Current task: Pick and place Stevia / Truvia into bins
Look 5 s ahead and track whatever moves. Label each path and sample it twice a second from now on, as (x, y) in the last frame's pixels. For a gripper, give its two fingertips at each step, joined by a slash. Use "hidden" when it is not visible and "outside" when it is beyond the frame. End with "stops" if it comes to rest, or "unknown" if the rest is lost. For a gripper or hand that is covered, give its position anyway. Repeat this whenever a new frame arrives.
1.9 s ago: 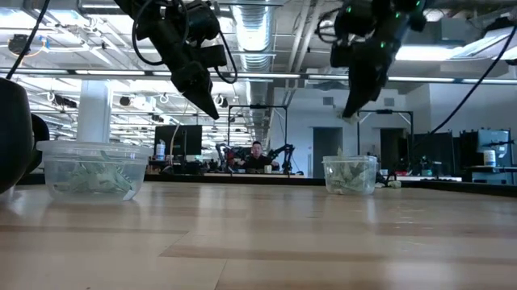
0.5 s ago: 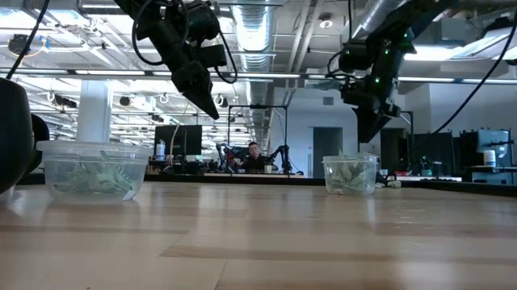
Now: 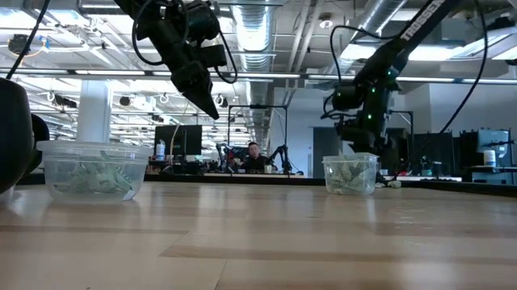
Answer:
green sweetener packet: hidden hidden hidden (352, 160) (348, 142) (347, 155) (347, 160) stops
robot's right gripper: (359, 173)/(365, 173) (357, 183)/(363, 183) (359, 183)/(362, 182) (358, 181)/(358, 181) (352, 139)/(352, 139) (361, 137)/(361, 137) (357, 136)/(358, 136) (368, 151)/(373, 151) (375, 170)/(382, 172) (373, 170)/(389, 173) (379, 172)/(395, 173)

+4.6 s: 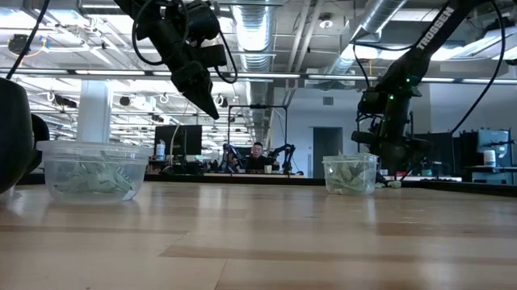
green sweetener packet: (394, 184) (394, 184) (394, 184) (388, 184) (383, 183) (371, 168) (361, 148) (356, 131) (355, 126) (350, 142) (345, 152)
robot's right gripper: (374, 171)/(390, 173) (382, 173)/(398, 174) (384, 181)/(399, 180) (380, 186)/(391, 185) (378, 185)/(379, 185) (367, 178)/(367, 178) (352, 138)/(352, 138) (355, 123)/(355, 123) (357, 123)/(357, 123) (355, 144)/(356, 144) (354, 141)/(358, 145)

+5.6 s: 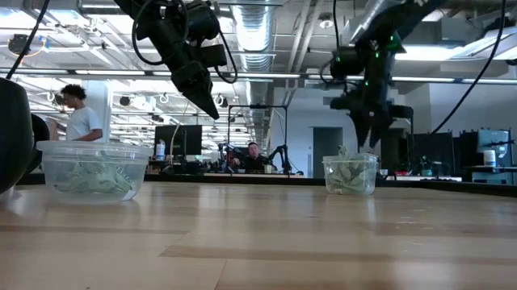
green sweetener packet: hidden hidden hidden hidden hidden (356, 159) (352, 139) (361, 152) (359, 161) stops
robot's right gripper: (360, 144)/(369, 145) (365, 167)/(375, 168) (360, 182)/(369, 181) (368, 184)/(376, 183) (370, 184)/(371, 184) (364, 160)/(364, 160) (360, 137)/(360, 137) (363, 152)/(363, 152) (360, 156)/(360, 156) (359, 152)/(358, 153) (362, 125)/(361, 125)

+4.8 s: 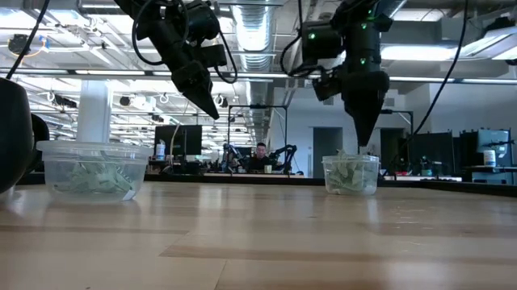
robot's left gripper: (217, 117)/(217, 117) (217, 117)/(217, 117) (217, 117)/(217, 117) (225, 112)/(225, 112) (228, 110)/(228, 109) (256, 75)/(257, 70) outside outside outside outside outside
robot's right gripper: (362, 145)/(361, 146) (354, 78)/(355, 80) (372, 42)/(372, 42) outside outside (417, 7)/(417, 7) (408, 28)/(408, 28) (405, 38)/(405, 38) (402, 57)/(402, 57) (401, 64)/(401, 64) (401, 64)/(401, 64)

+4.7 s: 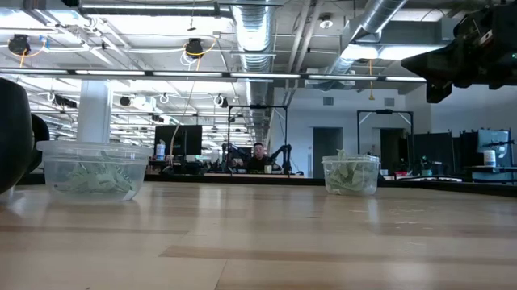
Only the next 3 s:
robot's left gripper: outside outside (134, 19)/(131, 11) (144, 72)/(143, 67) (144, 89)/(143, 84) stops

